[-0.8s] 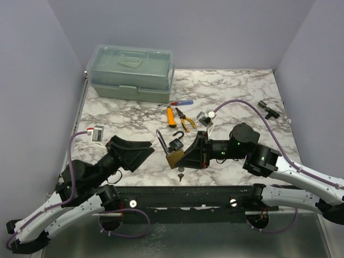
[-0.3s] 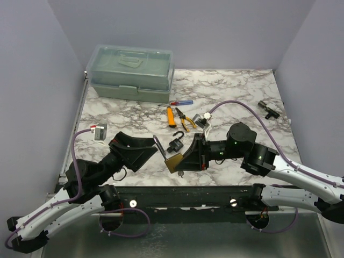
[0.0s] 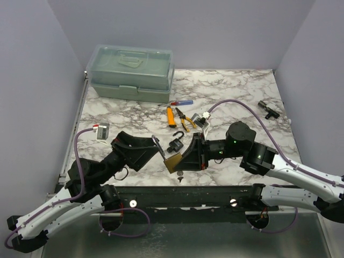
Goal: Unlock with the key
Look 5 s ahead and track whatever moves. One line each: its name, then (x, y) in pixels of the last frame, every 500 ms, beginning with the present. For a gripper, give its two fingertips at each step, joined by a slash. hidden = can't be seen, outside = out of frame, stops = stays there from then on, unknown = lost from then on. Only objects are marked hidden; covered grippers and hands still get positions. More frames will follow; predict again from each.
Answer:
brass padlock with long shackle: (169, 157) (167, 158) (166, 152) (171, 144) (185, 142) (191, 139) (194, 138) (198, 139) (200, 140) stops
small silver keys on ring: (180, 176) (178, 178) (178, 171) (180, 162) (188, 158) (192, 154) (195, 151) (201, 153) (203, 154) stops
robot's left gripper: (158, 139)/(159, 147) (162, 142)/(162, 152) (154, 146)/(152, 157) (152, 148)/(154, 156) (141, 148)/(149, 150) (139, 144)/(155, 147) (135, 144)/(151, 148) (132, 143)/(148, 147) stops
robot's right gripper: (174, 167)/(174, 166) (170, 167)/(170, 166) (173, 160)/(173, 159) (174, 154)/(175, 153) (186, 147)/(188, 147) (198, 144)/(200, 144) (194, 142)/(196, 142) (200, 144)/(202, 145) (202, 147)/(204, 147) (200, 145)/(207, 148) (204, 141)/(219, 145)

